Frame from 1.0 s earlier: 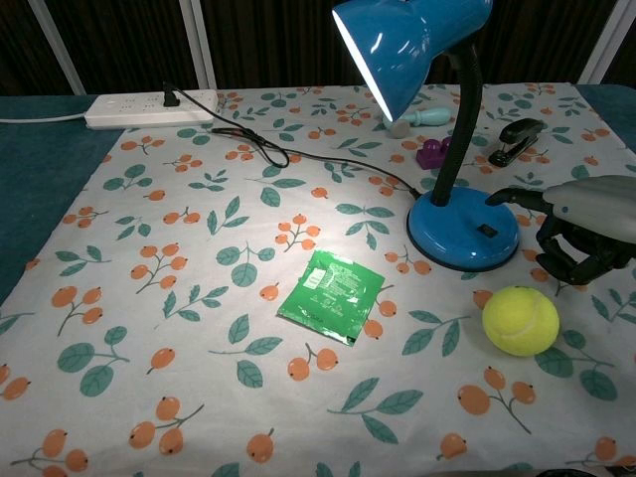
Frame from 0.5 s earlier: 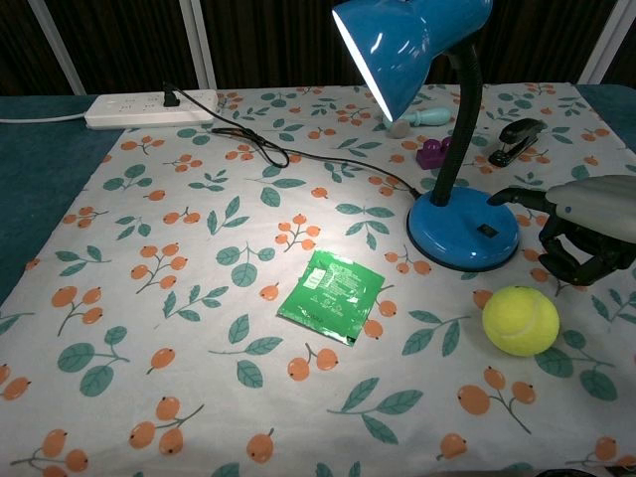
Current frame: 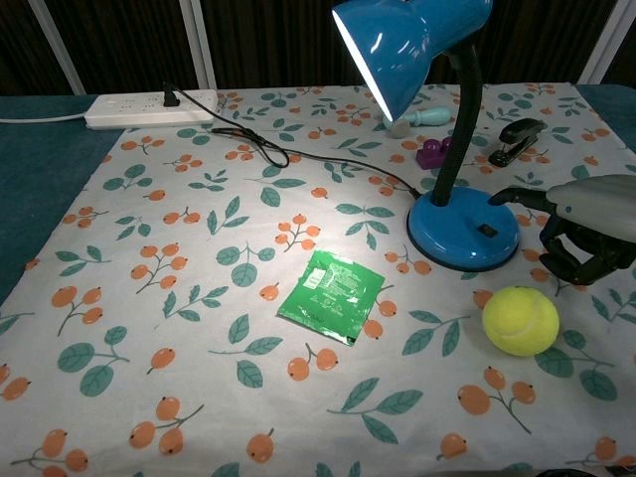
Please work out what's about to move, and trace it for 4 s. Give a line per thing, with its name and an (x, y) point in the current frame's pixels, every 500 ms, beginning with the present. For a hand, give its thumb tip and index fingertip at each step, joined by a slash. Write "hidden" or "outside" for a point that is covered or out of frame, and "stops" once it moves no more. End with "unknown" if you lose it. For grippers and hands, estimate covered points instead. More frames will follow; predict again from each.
five-fingered robot hand: (542, 258)/(490, 203) (545, 273)/(493, 220) (539, 277)/(486, 228) (538, 281)/(482, 229) (536, 279)/(482, 229) (533, 270)/(482, 229) (575, 195)/(535, 107) outside outside

